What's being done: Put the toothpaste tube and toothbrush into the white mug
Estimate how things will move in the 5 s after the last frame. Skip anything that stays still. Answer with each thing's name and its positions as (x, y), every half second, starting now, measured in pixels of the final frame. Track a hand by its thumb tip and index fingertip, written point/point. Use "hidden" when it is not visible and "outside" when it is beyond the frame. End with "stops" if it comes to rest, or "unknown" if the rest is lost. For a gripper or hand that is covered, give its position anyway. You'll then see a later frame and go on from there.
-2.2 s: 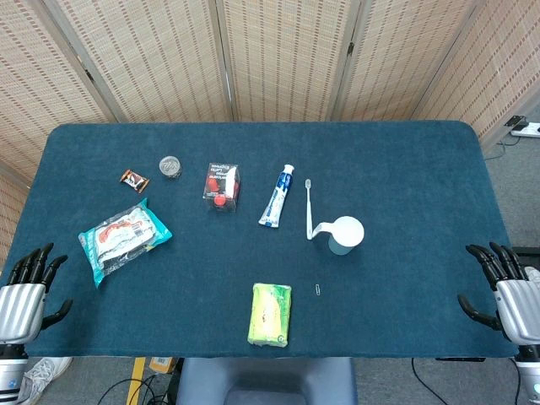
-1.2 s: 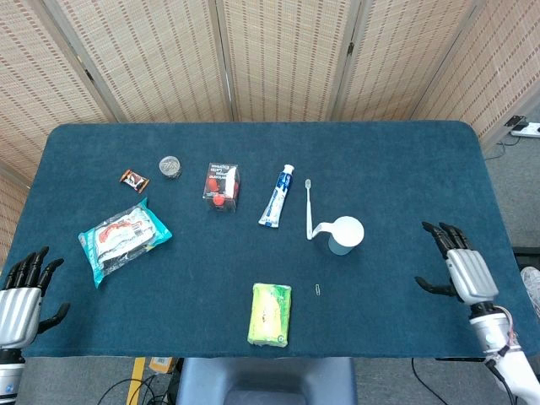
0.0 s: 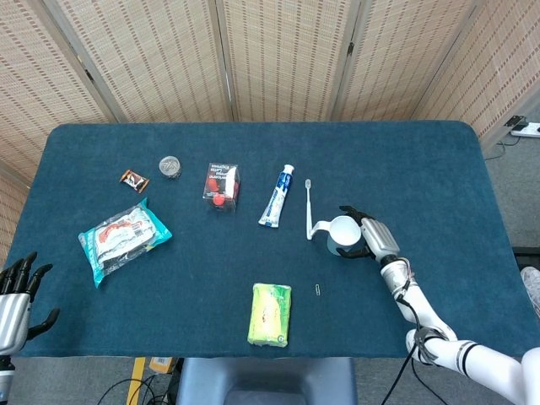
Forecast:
white mug: (341, 234) (320, 247) (304, 259) (308, 261) stops
blue and white toothpaste tube: (278, 198) (278, 198) (278, 198) (278, 198) (278, 198) (278, 198) (278, 198) (278, 198) (278, 198) (299, 195) (306, 189)
white toothbrush: (309, 210) (309, 210) (309, 210) (309, 210) (309, 210) (309, 210) (309, 210) (309, 210) (309, 210) hidden (327, 186)
left robot hand: (57, 310)/(51, 266) (60, 309)/(54, 265) (56, 311)/(49, 267) (56, 312)/(49, 268) (56, 312)/(49, 268) (44, 317)/(34, 274) (34, 322)/(22, 279) (29, 325)/(17, 282) (24, 328)/(13, 285) (29, 327)/(17, 283) (32, 324)/(21, 280)
right robot hand: (337, 250)/(340, 208) (318, 263)/(315, 227) (303, 276)/(295, 235) (312, 272)/(302, 223) (321, 249)/(309, 201) (303, 228)/(285, 189) (291, 223)/(270, 190) (286, 223)/(264, 194) (280, 223)/(259, 196) (297, 217)/(280, 196) (339, 219)/(321, 192)

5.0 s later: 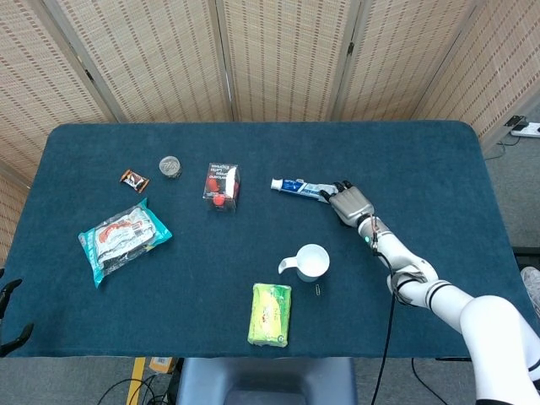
blue and white toothpaste tube: (306, 189) (306, 189) (306, 189) (306, 190) (304, 191) (304, 192) (307, 192) (313, 192) (336, 202) (375, 218) (368, 222)
left robot hand: (32, 324)/(21, 280) (32, 326)/(20, 283) (28, 328)/(16, 285) (28, 329)/(16, 286) (27, 330)/(15, 287) (26, 332)/(15, 289) (29, 332)/(18, 289) (32, 331)/(21, 287) (40, 327)/(30, 284) (46, 325)/(39, 282) (45, 326)/(37, 282)
right robot hand: (339, 219)/(321, 192) (317, 221)/(303, 179) (311, 214)/(301, 175) (316, 212)/(305, 176) (316, 211)/(306, 177) (316, 209)/(310, 180) (321, 211)/(318, 183) (328, 209)/(325, 183) (351, 213)/(347, 189) (388, 226)/(383, 202) (374, 229)/(369, 207)

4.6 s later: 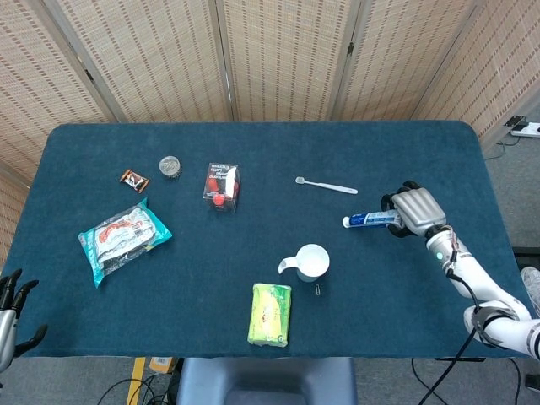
blue and white toothpaste tube: (377, 219) (366, 223) (346, 216) (313, 231) (306, 235) (306, 235) (306, 235) (320, 229) (338, 226) (343, 225) (343, 225)
right robot hand: (390, 227)/(384, 203) (370, 230)/(365, 208) (343, 225)/(328, 187) (336, 225)/(318, 184) (327, 238)/(306, 201) (315, 241)/(297, 219) (319, 241)/(303, 221) (335, 236)/(322, 215) (346, 236)/(327, 206) (345, 237)/(326, 207) (345, 236)/(330, 211)

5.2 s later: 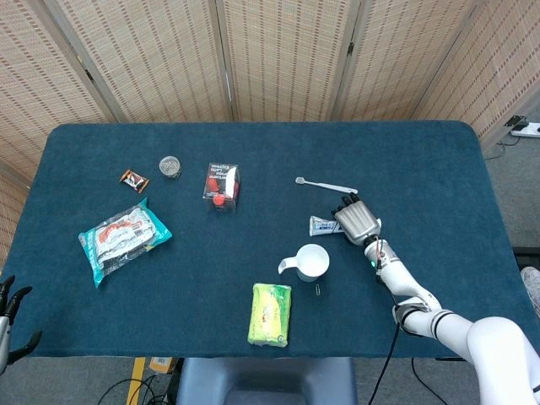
blue and white toothpaste tube: (343, 225) (341, 224) (325, 211) (302, 222) (295, 235) (294, 242) (300, 246) (305, 249) (305, 250) (305, 254) (308, 258)
right robot hand: (346, 236)/(332, 212) (344, 234)/(332, 210) (326, 219)/(323, 200) (303, 234)/(304, 210) (294, 244)/(295, 224) (295, 252)/(294, 232) (299, 257)/(299, 236) (305, 259)/(305, 239) (307, 259)/(302, 231) (308, 263)/(301, 233) (316, 264)/(307, 231)

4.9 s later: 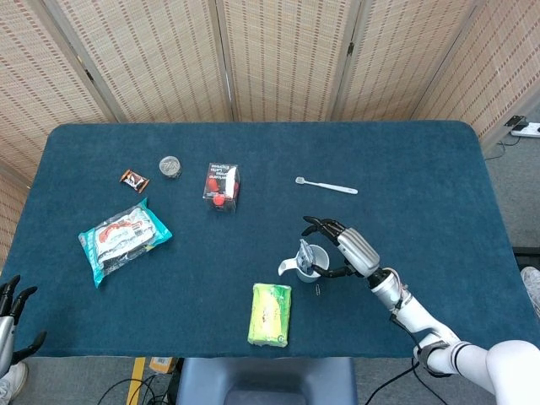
white toothbrush: (327, 186) (327, 186) (327, 186) (327, 186) (327, 186) (327, 186) (327, 186) (323, 188) (321, 189) (321, 189) (316, 193)
left robot hand: (45, 332)/(36, 288) (48, 330)/(40, 286) (48, 330)/(40, 286) (44, 331)/(36, 287) (39, 334)/(30, 290) (37, 336)/(26, 292) stops
right robot hand: (312, 267)/(303, 234) (333, 251)/(323, 218) (345, 221)/(339, 197) (342, 204)/(339, 184) (342, 200)/(336, 177) (345, 202)/(338, 181) (346, 205)/(340, 184) (344, 210)/(335, 190) (337, 213)/(326, 192) (331, 210)/(321, 190) (326, 214)/(315, 195)

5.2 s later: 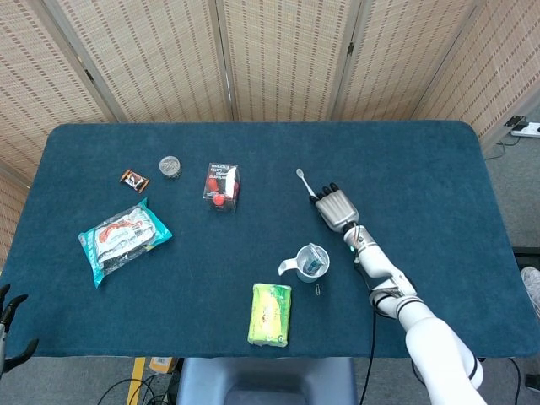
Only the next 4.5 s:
white toothbrush: (313, 195) (312, 196) (312, 197) (313, 197) (313, 197) (312, 197) (306, 201) (303, 216) (303, 219) (305, 222)
right robot hand: (323, 218)/(311, 199) (325, 230)/(309, 212) (323, 232)/(306, 214) (339, 229)/(324, 209) (346, 217)/(332, 196) (325, 215)/(309, 191) (314, 218)/(298, 197) (315, 227)/(297, 207) (309, 230)/(294, 211) (309, 232)/(294, 215)

